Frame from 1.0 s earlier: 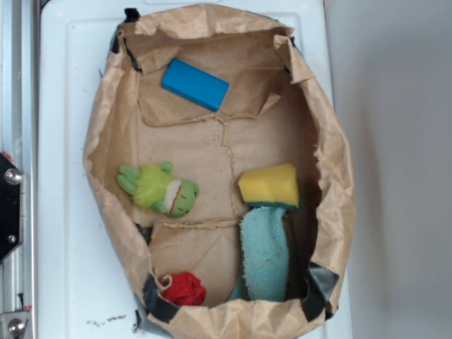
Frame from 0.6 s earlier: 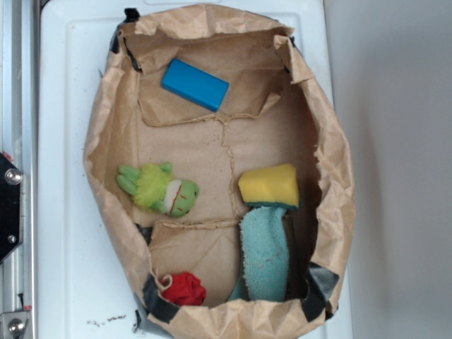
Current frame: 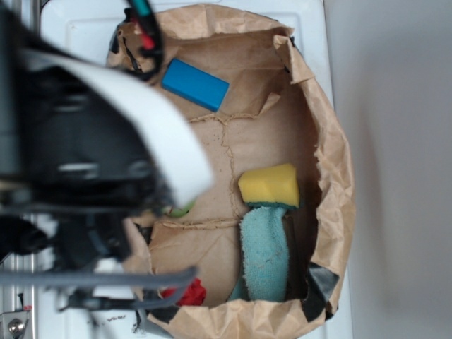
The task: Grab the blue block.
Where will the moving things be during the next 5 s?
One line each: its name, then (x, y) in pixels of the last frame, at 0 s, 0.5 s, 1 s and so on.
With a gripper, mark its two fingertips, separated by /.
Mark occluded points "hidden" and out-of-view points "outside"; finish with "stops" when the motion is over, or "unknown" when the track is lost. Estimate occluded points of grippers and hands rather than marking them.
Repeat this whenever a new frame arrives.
black robot gripper: (88, 134)/(95, 237) (208, 102)/(197, 195) (245, 85)/(224, 177) (242, 76)/(218, 162) (238, 67)/(212, 148) (235, 63)/(208, 142) (233, 58)/(205, 135) (230, 57)/(203, 129) (228, 57)/(203, 122) (223, 66)/(204, 121) (220, 78)/(206, 114)

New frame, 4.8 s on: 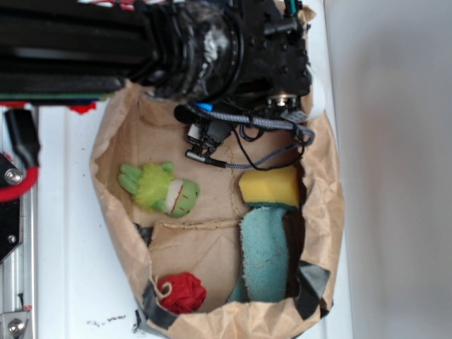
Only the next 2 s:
blue block: (195, 85) (197, 90) (199, 101) (174, 87) (158, 78)
black robot gripper: (219, 76)/(204, 114) (222, 82)/(209, 115) (227, 89)/(214, 122) (204, 71)/(199, 111) (189, 61)/(190, 104)

